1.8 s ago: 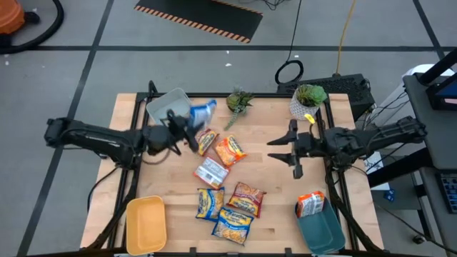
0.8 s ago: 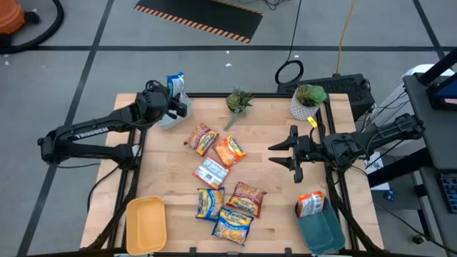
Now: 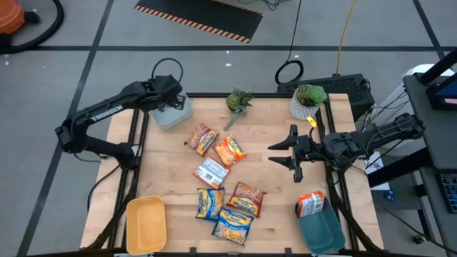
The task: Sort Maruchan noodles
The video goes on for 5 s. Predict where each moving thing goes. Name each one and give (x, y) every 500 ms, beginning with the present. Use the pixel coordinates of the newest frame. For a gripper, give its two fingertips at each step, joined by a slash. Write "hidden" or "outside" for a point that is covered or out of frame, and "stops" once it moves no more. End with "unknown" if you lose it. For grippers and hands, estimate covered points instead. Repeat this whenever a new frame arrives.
blue noodle packet: hidden (164, 108) (163, 110) (163, 111) (164, 114) (164, 114) (166, 113) (173, 110) (178, 109) stops
robot's left gripper: (162, 95)/(169, 97) (156, 102)/(163, 101) (153, 107)/(160, 106) (152, 103)/(161, 103) (154, 100)/(167, 103) (140, 102)/(154, 105) (163, 97)/(171, 100) (176, 103)/(183, 107) (171, 109)/(179, 114) (172, 111)/(179, 115) (188, 131)/(192, 138)
robot's right gripper: (268, 158)/(268, 150) (269, 161)/(268, 152) (271, 168)/(270, 159) stops

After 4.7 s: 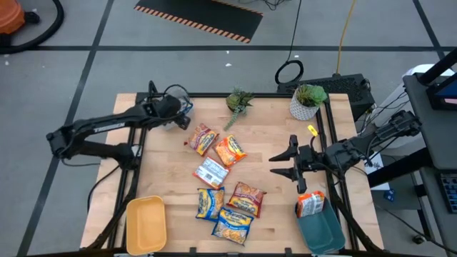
robot's left gripper: (176, 110)/(184, 114) (195, 149)/(197, 157) (198, 177)/(198, 187) (199, 164)/(201, 173) (199, 168)/(201, 177) (201, 167)/(203, 176) stops
robot's right gripper: (270, 170)/(269, 161) (269, 170)/(268, 161) (268, 169)/(267, 160) (261, 161)/(261, 152) (249, 160)/(249, 153) (249, 161)/(252, 150) (244, 161)/(247, 150) (245, 163)/(247, 153) (258, 183)/(257, 173) (263, 188)/(263, 179) (264, 193)/(263, 180)

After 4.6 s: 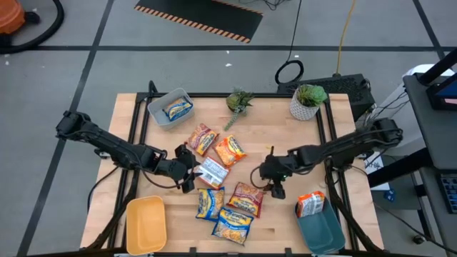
dark red noodle packet: (246, 199) (246, 199) (246, 199) (244, 186) (242, 171) (244, 168) (242, 170) (238, 171) stops
robot's left gripper: (201, 164)/(203, 173) (200, 164)/(202, 173) (202, 164)/(204, 173) (202, 164)/(204, 173) (203, 161)/(205, 170) (212, 158)/(214, 168) (218, 160)/(219, 172) (221, 160)/(222, 180) (233, 162)/(233, 181) (239, 167)/(239, 181) (239, 170)/(239, 178)
robot's right gripper: (263, 189)/(262, 179) (264, 195)/(263, 182) (260, 198)/(259, 190) (258, 191)/(258, 190) (251, 168)/(251, 168) (251, 164)/(251, 164) (245, 165)/(245, 165) (241, 166)/(241, 166) stops

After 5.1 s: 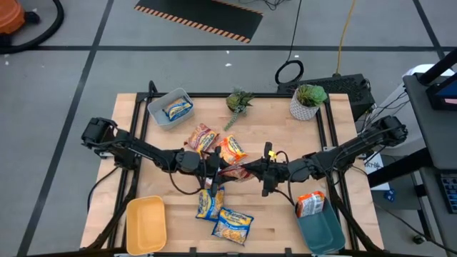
dark red noodle packet: (236, 172) (234, 170) (207, 175) (176, 191) (159, 204) (150, 210) (148, 210) (150, 208) (147, 208) stops
robot's left gripper: (239, 170)/(239, 178) (233, 169)/(233, 176) (205, 175)/(204, 182) (174, 190)/(172, 197) (156, 203)/(155, 210) (145, 208)/(144, 215) (142, 210)/(142, 217) (147, 206)/(148, 213) (148, 204)/(149, 214) (141, 200)/(144, 211) (152, 174)/(155, 185)
robot's right gripper: (241, 166)/(241, 166) (252, 158)/(254, 152) (265, 150)/(270, 143) (265, 151)/(270, 144) (265, 151)/(270, 144) (265, 151)/(270, 144) (265, 151)/(270, 144) (265, 151)/(269, 144) (265, 151)/(269, 144) (265, 151)/(269, 144) (259, 157)/(262, 150)

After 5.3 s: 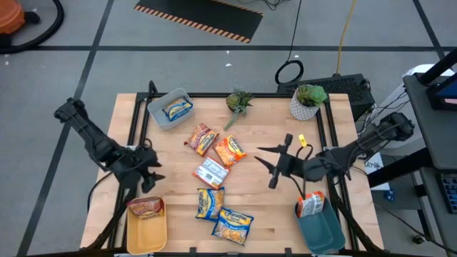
orange noodle packet: (229, 151) (229, 151) (229, 151) (229, 151) (228, 151) (226, 151) (231, 153) (240, 155) (243, 156) (241, 158) (239, 160)
robot's left gripper: (163, 166)/(166, 177) (180, 158)/(181, 171) (184, 159)/(185, 173) (186, 160)/(187, 174) (186, 160)/(187, 174) (186, 160)/(187, 174) (186, 160)/(187, 174) (193, 162)/(193, 176) (211, 162)/(211, 177) (224, 158)/(226, 176) (228, 153)/(232, 174)
robot's right gripper: (254, 156)/(257, 148) (239, 151)/(242, 144) (238, 157)/(240, 148) (243, 156)/(245, 146) (242, 157)/(244, 148) (240, 153)/(241, 151) (239, 149)/(239, 149) (243, 147)/(243, 147) (248, 149)/(248, 149) stops

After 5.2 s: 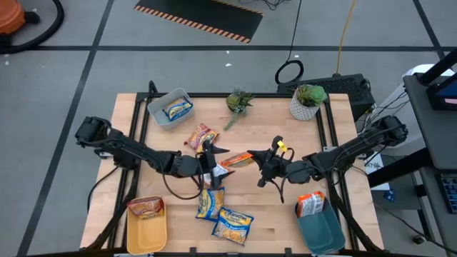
robot's left gripper: (230, 151)/(235, 171) (234, 152)/(239, 170) (236, 156)/(238, 164) (235, 157)/(236, 163) (230, 159)/(231, 165) (234, 159)/(235, 166) (237, 167)/(237, 173) (233, 163)/(233, 169) (231, 163)/(232, 169) (231, 163)/(232, 169) (233, 167)/(234, 179)
robot's right gripper: (247, 151)/(247, 151) (247, 151)/(247, 151) (247, 151)/(247, 151) (250, 152)/(251, 149) (249, 164)/(252, 156) (245, 173)/(247, 163) (249, 178)/(251, 167) (239, 170)/(242, 156) (238, 173)/(240, 161) (242, 169)/(243, 162) (246, 170)/(246, 164)

